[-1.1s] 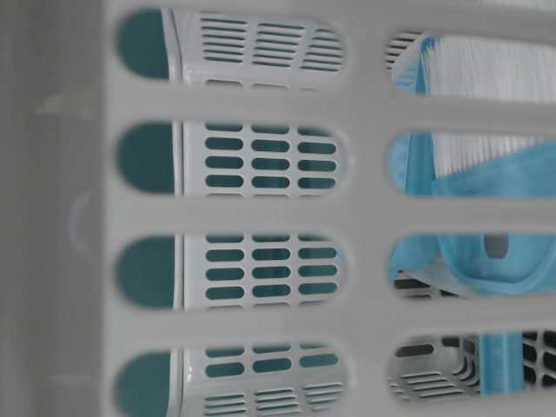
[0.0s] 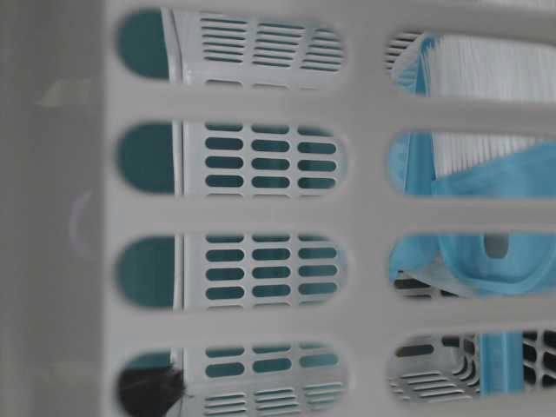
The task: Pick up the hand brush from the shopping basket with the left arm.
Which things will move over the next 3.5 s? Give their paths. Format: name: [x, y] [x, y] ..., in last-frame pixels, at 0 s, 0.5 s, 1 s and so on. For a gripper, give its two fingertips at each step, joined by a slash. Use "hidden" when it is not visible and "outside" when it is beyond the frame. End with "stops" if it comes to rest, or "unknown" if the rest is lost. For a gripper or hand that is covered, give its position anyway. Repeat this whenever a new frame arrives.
black gripper: [184, 388]/[182, 370] [350, 381]/[336, 349] [554, 374]/[543, 349] outside outside outside outside outside

